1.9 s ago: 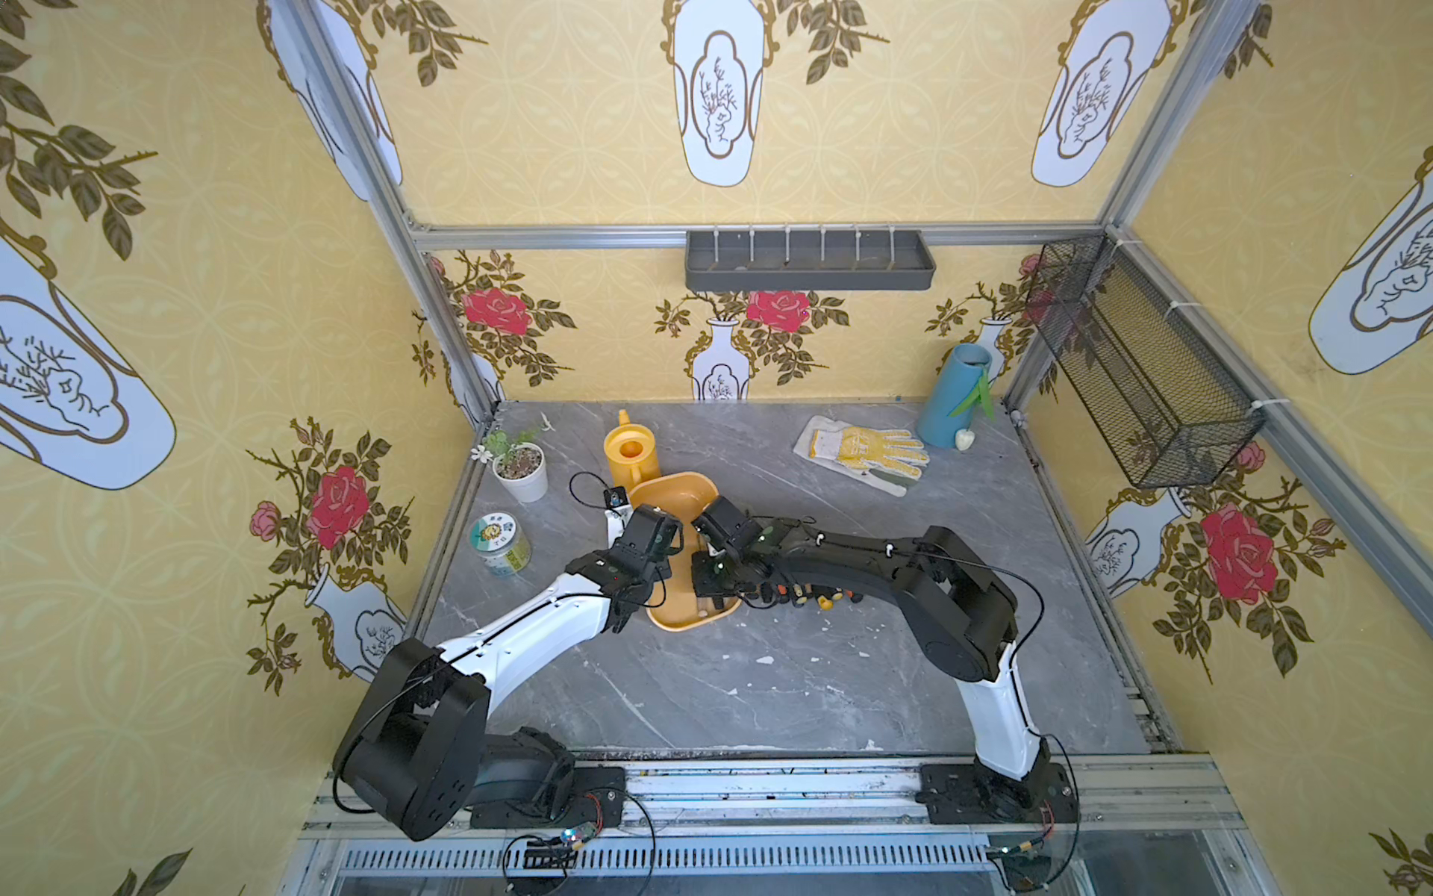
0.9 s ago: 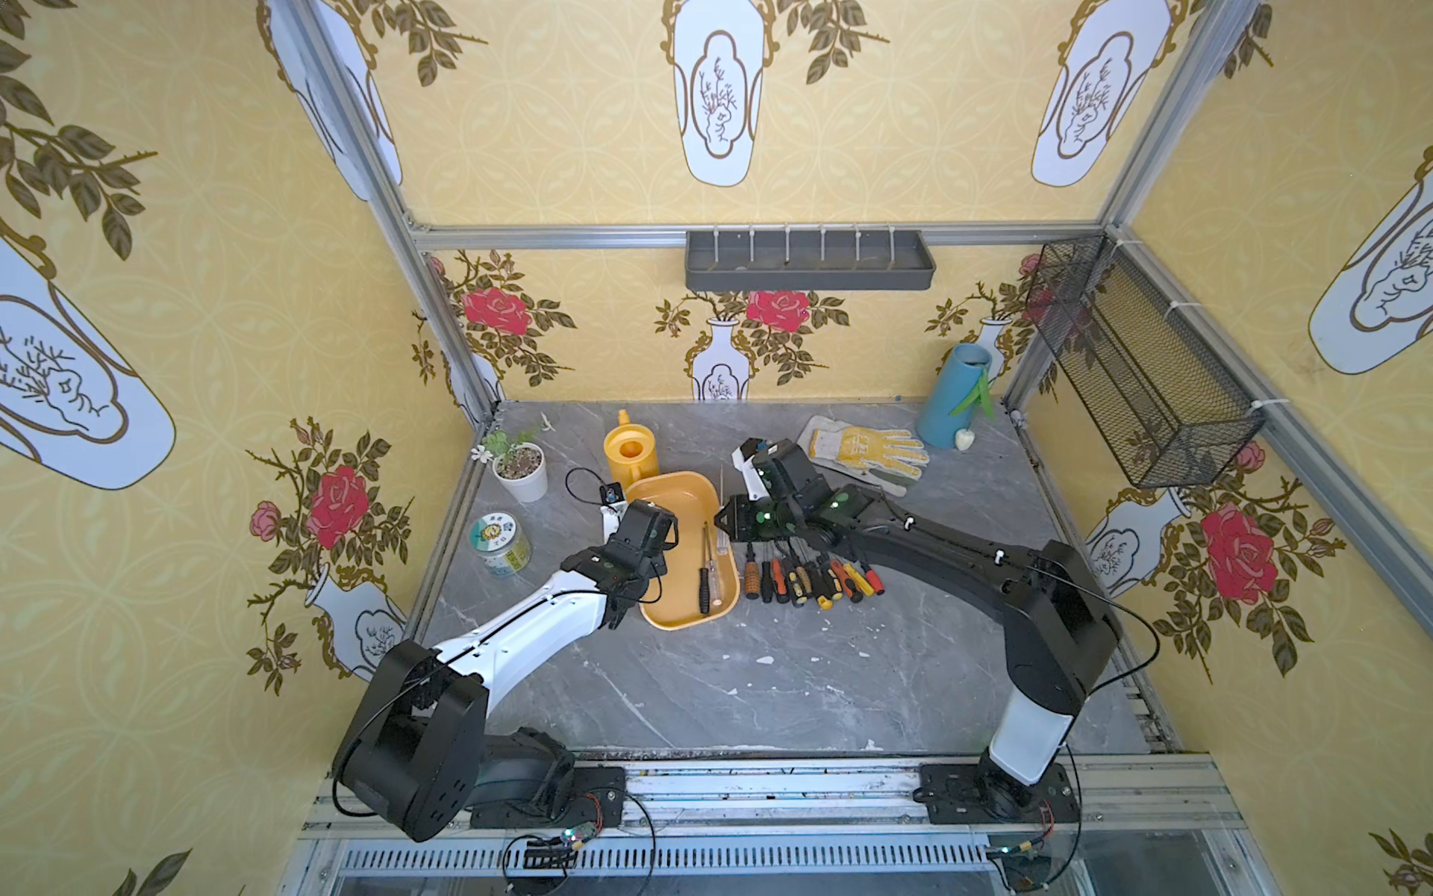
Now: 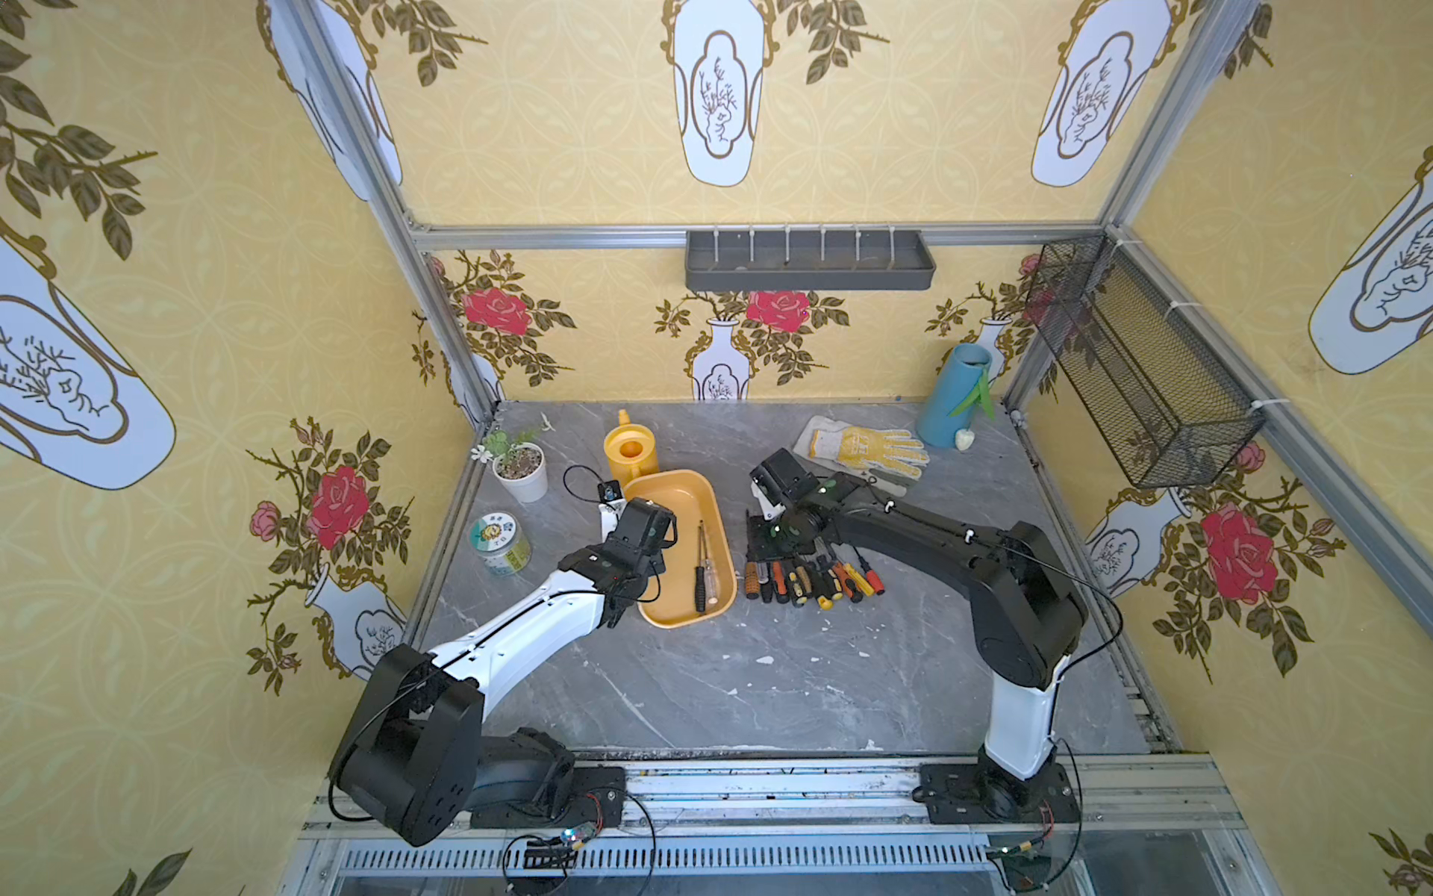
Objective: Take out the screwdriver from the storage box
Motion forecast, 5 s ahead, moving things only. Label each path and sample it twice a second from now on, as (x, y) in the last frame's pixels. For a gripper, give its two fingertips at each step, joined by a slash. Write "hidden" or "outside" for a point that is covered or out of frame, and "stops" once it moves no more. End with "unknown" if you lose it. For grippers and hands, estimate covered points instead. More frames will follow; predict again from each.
robot's right gripper: (753, 552)/(760, 551) (759, 569)/(767, 568) (755, 572)/(769, 571) (753, 566)/(771, 565) (738, 550)/(765, 547) (714, 557)/(740, 552) (699, 581)/(720, 577) (692, 591)/(712, 587) (688, 588)/(707, 585) stops

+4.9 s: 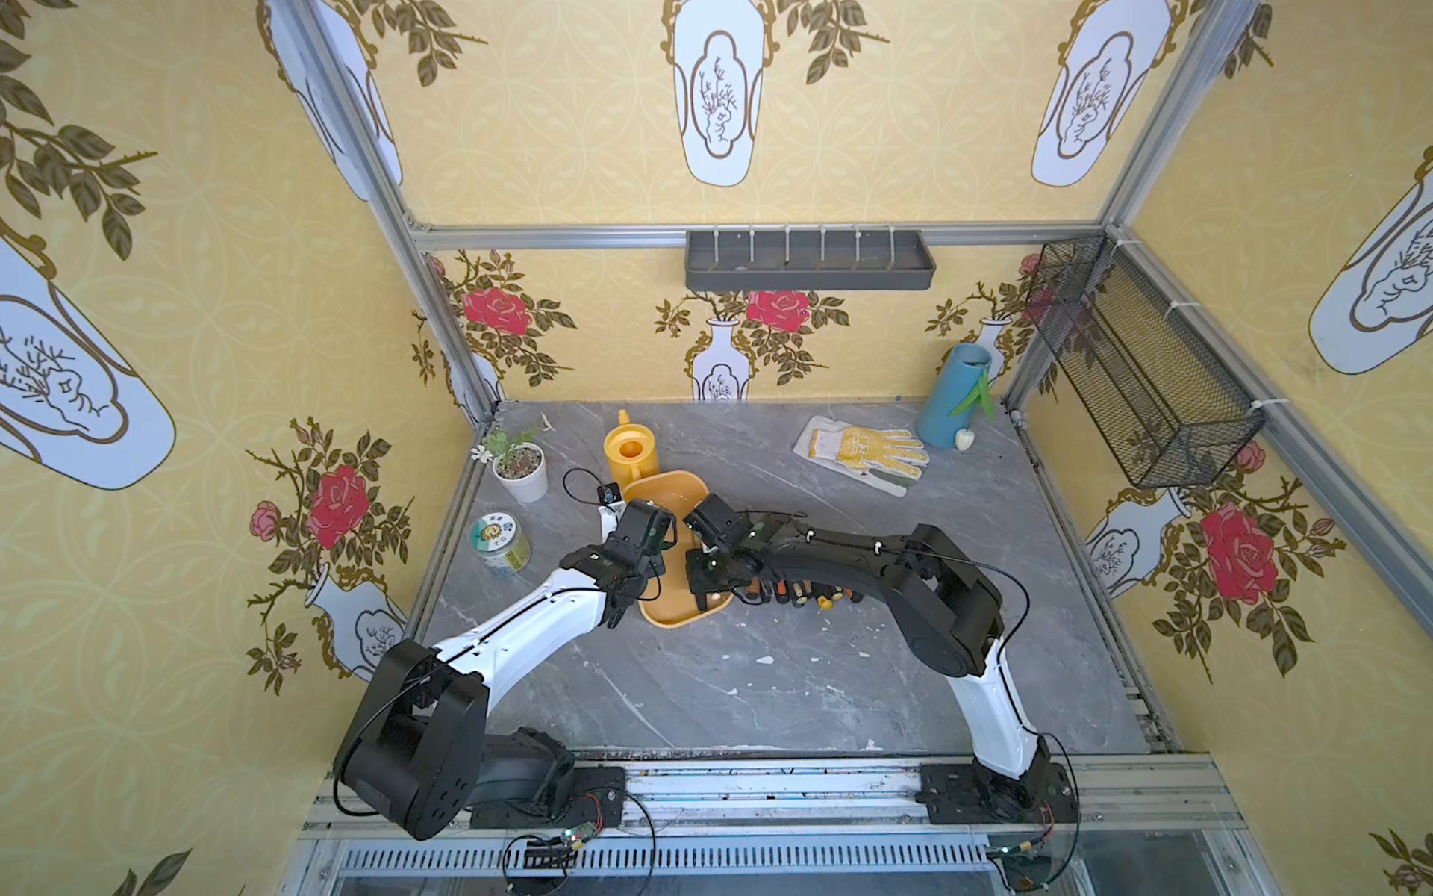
black-handled screwdriver: (699, 567) (702, 562) (708, 556) (746, 522) (777, 526) (777, 549) (774, 561) stops
robot's right gripper: (695, 581)/(699, 581) (696, 581)/(703, 580) (700, 566)/(706, 565) (732, 524)/(739, 523) (768, 536)/(775, 535) (770, 557)/(776, 555) (768, 566)/(775, 565) (768, 577)/(775, 575) (763, 578)/(777, 575) (759, 573)/(782, 569) (753, 569)/(792, 560)

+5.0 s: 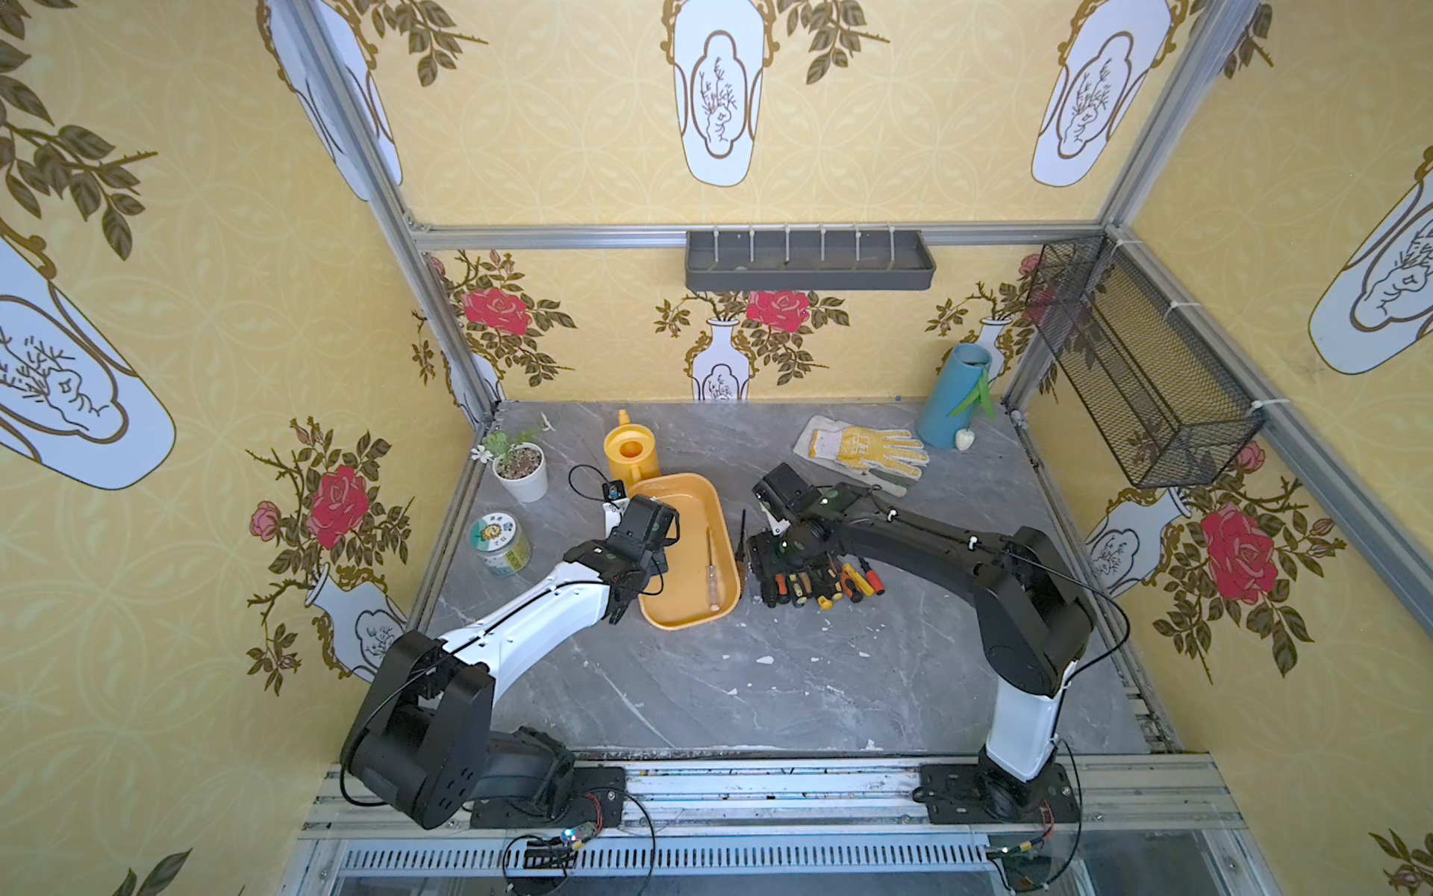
robot's right gripper: (753, 569)/(792, 560) (737, 564)/(786, 550) (705, 574)/(754, 554) (685, 588)/(735, 571) (671, 591)/(722, 579) (668, 582)/(718, 579) (669, 571)/(717, 573) (670, 569)/(708, 573) (676, 570)/(703, 573) stops

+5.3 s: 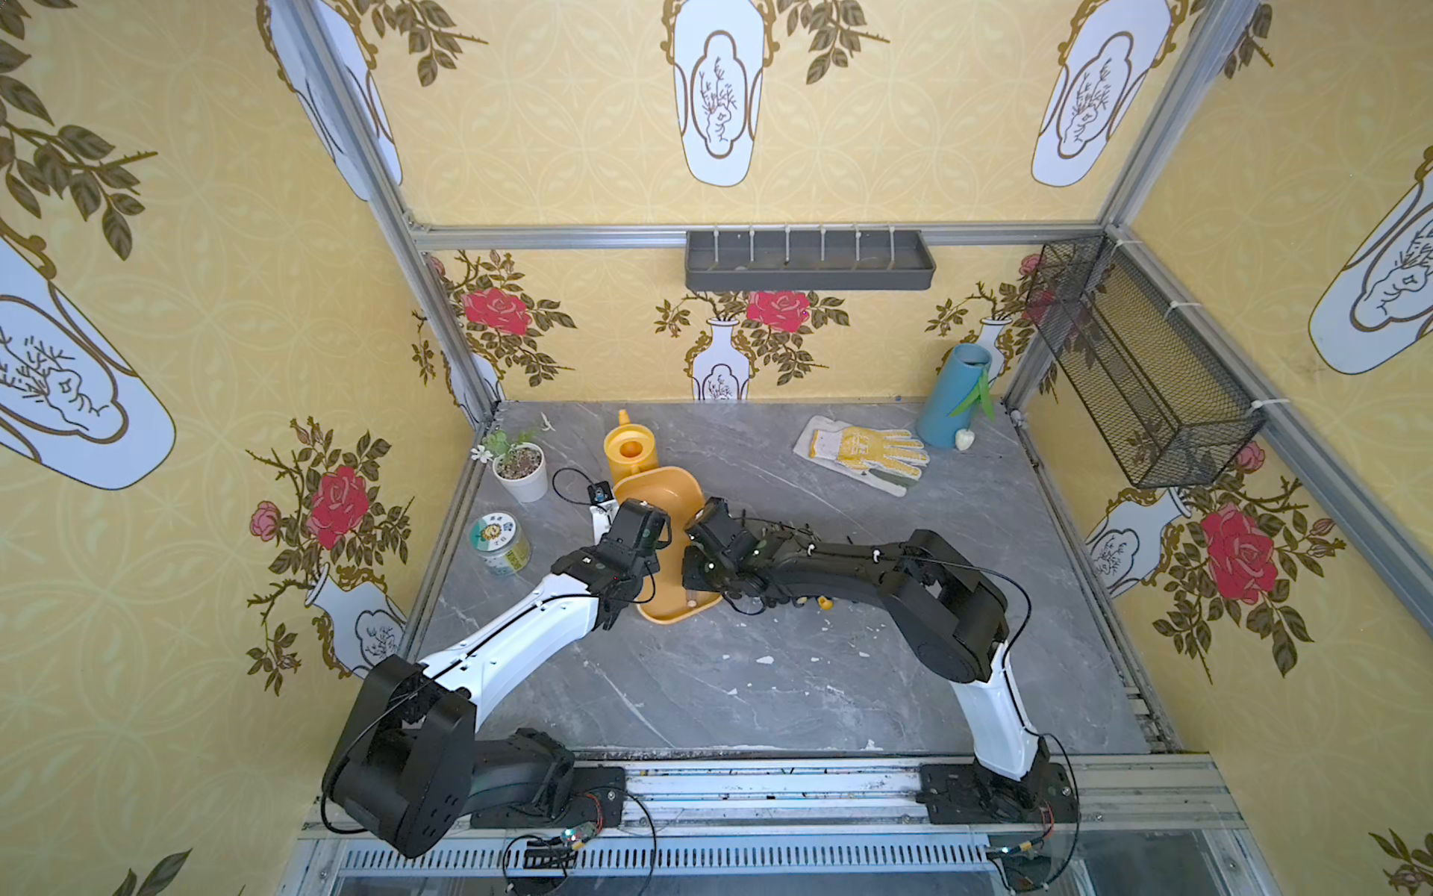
clear-handled screwdriver: (694, 567) (699, 559) (715, 545) (738, 536) (750, 550) (750, 561) stops
robot's right gripper: (687, 572)/(695, 572) (691, 573)/(699, 573) (699, 544)/(707, 544) (746, 527)/(754, 527) (747, 552)/(755, 551) (752, 568)/(759, 566) (754, 570)/(762, 569) (749, 570)/(766, 568) (752, 562)/(772, 560) (752, 547)/(799, 543) (761, 538)/(814, 533)

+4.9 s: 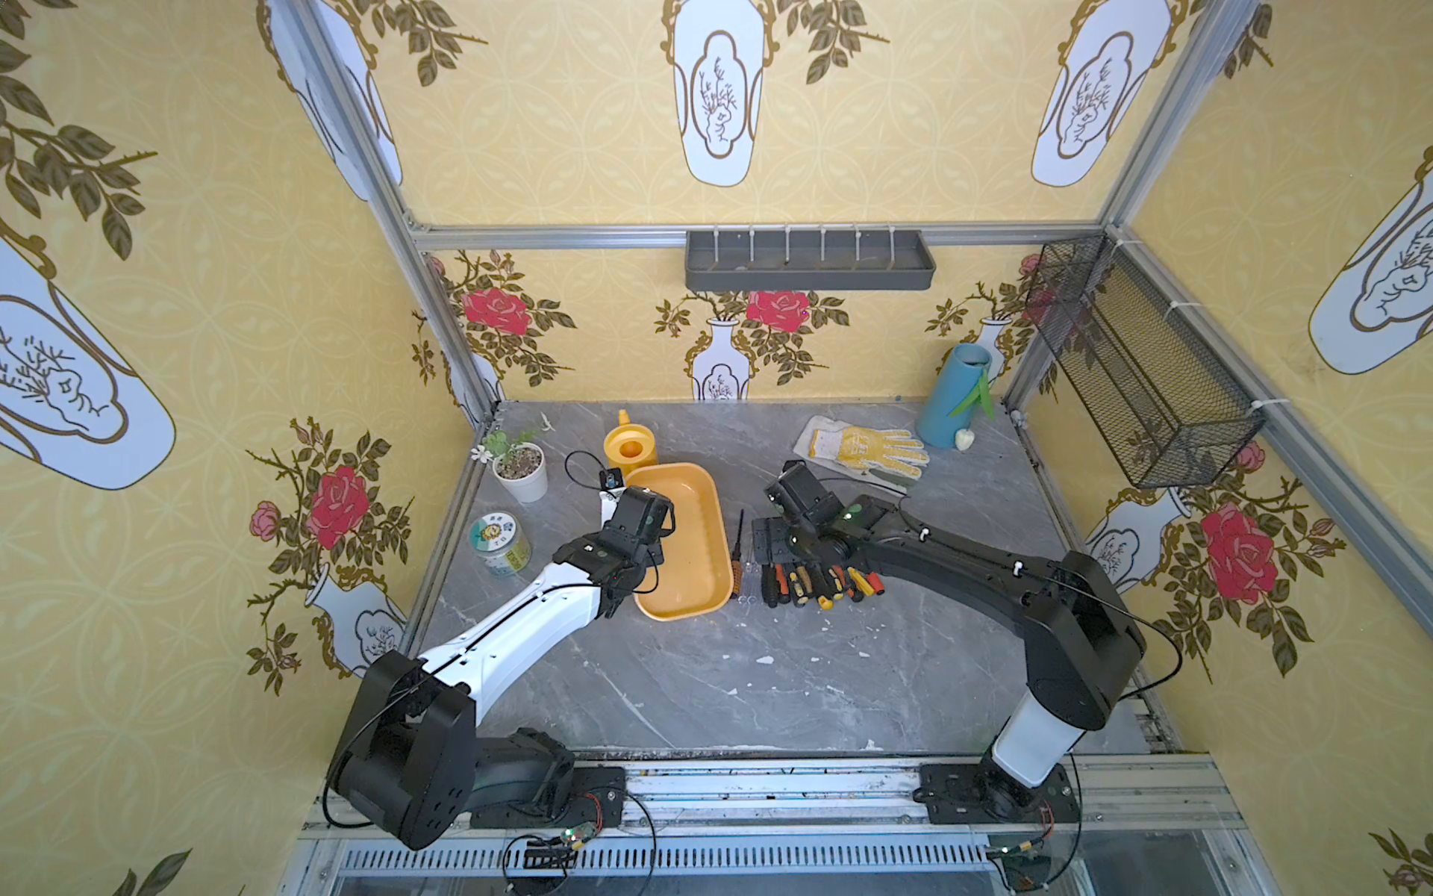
robot's left gripper: (624, 531)/(627, 530) (636, 526)/(639, 526) (638, 539)/(641, 540) (635, 547)/(638, 547) (635, 546)/(638, 546) (618, 546)/(637, 547) (599, 518)/(655, 516) (564, 510)/(626, 504) (528, 543)/(587, 529) stops
robot's right gripper: (758, 541)/(811, 536) (776, 532)/(830, 528) (796, 538)/(851, 536) (799, 539)/(854, 538) (799, 541)/(853, 539) (799, 541)/(853, 539) (797, 540)/(852, 539) (795, 533)/(849, 532) (814, 509)/(871, 502) (882, 498)/(941, 489) (912, 534)/(969, 526)

